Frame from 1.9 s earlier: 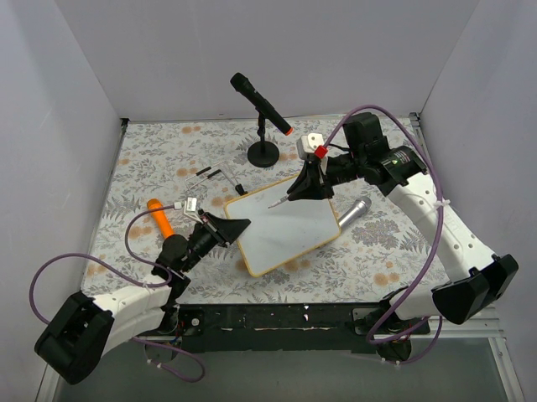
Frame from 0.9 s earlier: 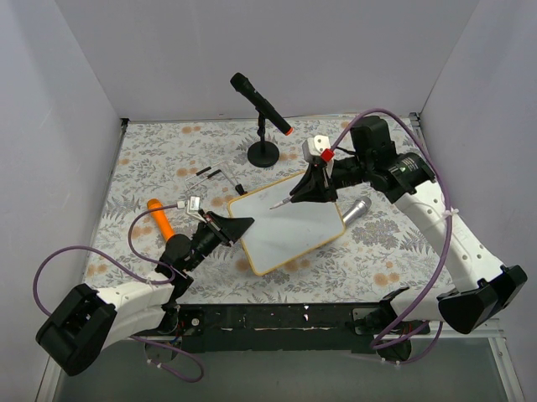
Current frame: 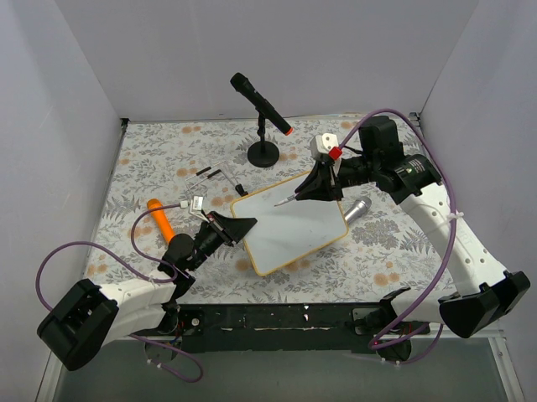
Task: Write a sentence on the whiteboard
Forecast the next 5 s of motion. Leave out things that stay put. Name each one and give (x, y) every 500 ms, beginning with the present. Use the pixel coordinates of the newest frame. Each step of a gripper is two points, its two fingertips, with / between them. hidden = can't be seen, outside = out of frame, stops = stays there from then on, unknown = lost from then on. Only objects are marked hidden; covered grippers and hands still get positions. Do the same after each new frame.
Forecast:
yellow-framed whiteboard: (290, 220) (293, 220) (296, 220) (299, 219) (301, 218) (303, 216) (305, 214) stops
red-ink marker pen: (291, 199) (292, 198) (292, 197) (292, 197) (292, 198) (291, 195) (289, 190) (286, 190) stops
robot's left gripper: (255, 218)/(256, 218) (258, 217)/(259, 217) (261, 218)/(262, 218) (264, 216)/(265, 215) (266, 215)/(266, 215) (268, 213)/(268, 213) (269, 210)/(270, 210) stops
robot's right gripper: (294, 195)/(294, 193) (295, 194)/(295, 192) (295, 193)/(295, 191) (295, 193)/(295, 190) (295, 194)/(295, 192) (294, 191)/(294, 189) (291, 189)/(291, 187) (288, 186)/(289, 185) stops

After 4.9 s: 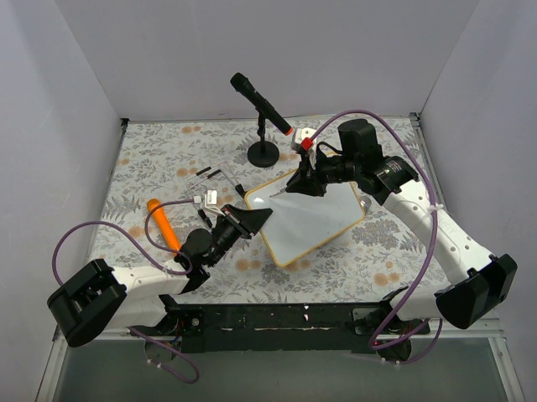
yellow-framed whiteboard: (305, 210) (305, 210) (304, 209) (302, 209) (301, 209) (300, 209) (299, 209) (295, 213) (291, 217) stops
red-ink marker pen: (284, 190) (284, 191) (284, 190) (284, 188) (285, 190) (287, 195) (288, 203) (291, 197) (297, 192) (297, 197) (293, 196)
robot's left gripper: (270, 208)/(271, 208) (270, 208)/(271, 208) (270, 208)/(271, 208) (269, 208)/(270, 208) (269, 208)/(270, 207) (267, 209)/(268, 208) (266, 208)/(267, 208) (262, 212)/(263, 211) stops
robot's right gripper: (285, 188)/(285, 186) (284, 188)/(285, 186) (285, 188)/(285, 186) (287, 183)/(288, 182) (285, 186)/(286, 185) (288, 193)/(288, 191) (290, 205)/(290, 203) (292, 183)/(292, 181) (301, 190)/(301, 188) (300, 194)/(300, 192) (297, 191)/(297, 189)

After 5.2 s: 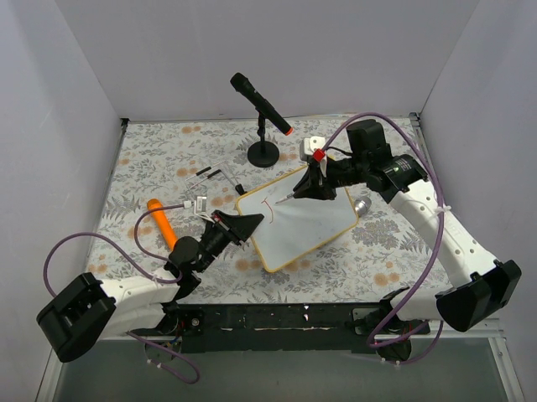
red-ink marker pen: (291, 196) (290, 193) (289, 190) (288, 190) (288, 191) (288, 192) (292, 189) stops
robot's right gripper: (293, 193)/(293, 191) (291, 193)/(291, 191) (289, 188)/(290, 186) (292, 189)/(292, 187) (291, 197)/(292, 195) (288, 190)/(288, 188) (303, 182)/(303, 180) (299, 183)/(299, 181) stops

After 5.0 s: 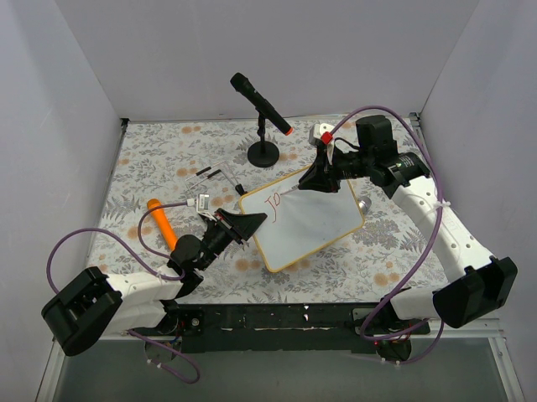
red-ink marker pen: (296, 188) (297, 190) (298, 193) (298, 186) (298, 198) (296, 206) (303, 184) (313, 182) (312, 183) (310, 182) (307, 178)
robot's right gripper: (298, 184)/(298, 182) (298, 189)/(298, 187) (300, 190)/(301, 188) (299, 180)/(300, 178) (303, 196)/(303, 194) (297, 201)/(297, 199) (307, 180)/(307, 178) (317, 178)/(317, 176) (316, 180)/(317, 178) (315, 176)/(316, 174) (310, 174)/(310, 173)

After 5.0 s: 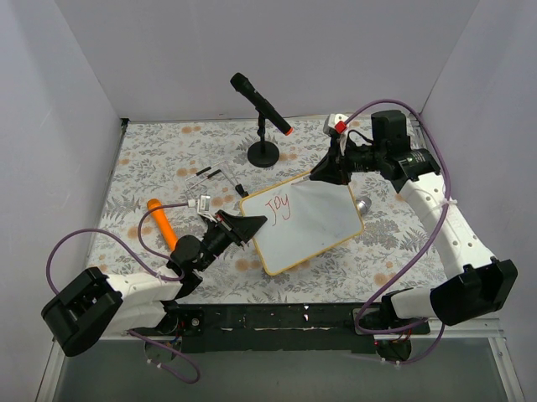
red-ink marker pen: (307, 178) (308, 180) (306, 183) (307, 183) (308, 185) (310, 194) (313, 179) (314, 178) (311, 180) (311, 186) (314, 190)
robot's right gripper: (310, 175)/(310, 173) (310, 175)/(311, 174) (309, 180)/(309, 178) (309, 180)/(310, 178) (311, 180)/(311, 178) (311, 192)/(311, 190) (315, 174)/(315, 173) (316, 173)/(317, 172) (313, 175)/(313, 174) (313, 182)/(313, 180) (316, 186)/(317, 185)

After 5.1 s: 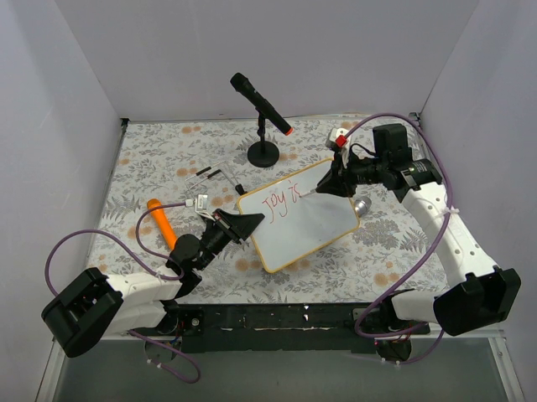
yellow-framed whiteboard: (298, 215) (299, 216) (297, 217) (299, 221) (300, 227) (302, 225) (302, 221) (304, 217) stops
red-ink marker pen: (314, 191) (312, 183) (325, 182) (330, 187) (329, 190) (331, 185) (332, 180) (332, 179) (334, 178) (331, 179) (329, 182)
robot's right gripper: (316, 187)/(316, 186) (314, 186)/(314, 184) (330, 175)/(330, 173) (335, 184)/(335, 182) (334, 186)/(334, 184) (336, 182)/(336, 180) (335, 177)/(335, 175) (335, 176)/(336, 174) (337, 175)/(337, 174) (334, 175)/(334, 173) (332, 179)/(332, 178)

